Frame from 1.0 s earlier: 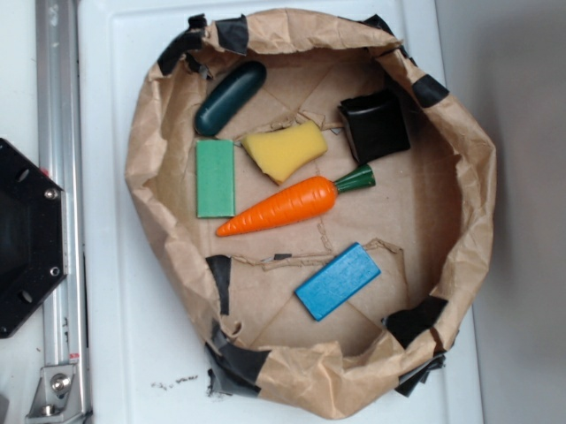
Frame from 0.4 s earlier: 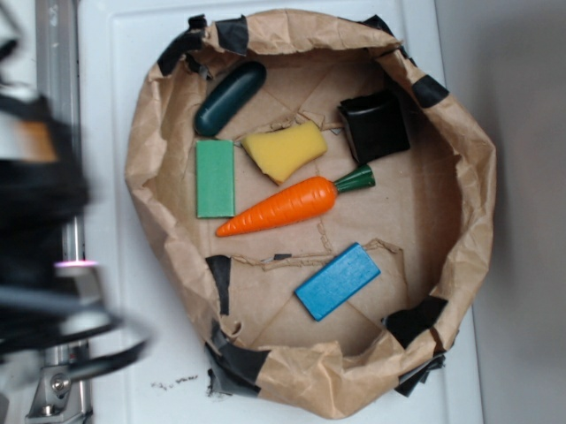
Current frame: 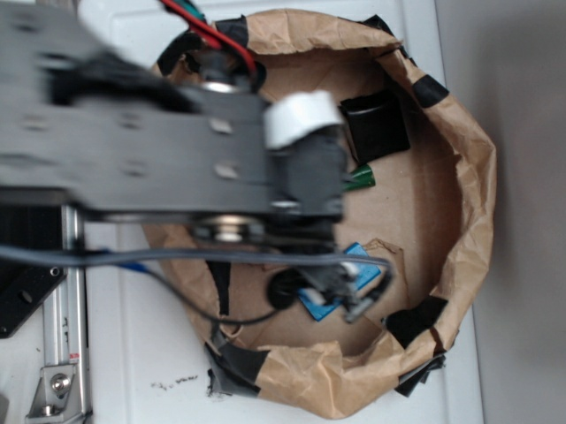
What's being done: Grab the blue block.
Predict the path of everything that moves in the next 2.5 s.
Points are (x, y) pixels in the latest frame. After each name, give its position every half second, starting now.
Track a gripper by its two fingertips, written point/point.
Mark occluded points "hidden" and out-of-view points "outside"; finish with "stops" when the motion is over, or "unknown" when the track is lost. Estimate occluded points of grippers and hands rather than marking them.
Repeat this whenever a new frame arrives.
blue block: (338, 281) hidden hidden hidden (311, 231) (310, 190)
black robot gripper: (287, 159)/(314, 287) (334, 206)/(350, 315) (354, 243)/(361, 324) (335, 254)/(339, 303) (328, 219)/(332, 271) (321, 161)/(325, 220)

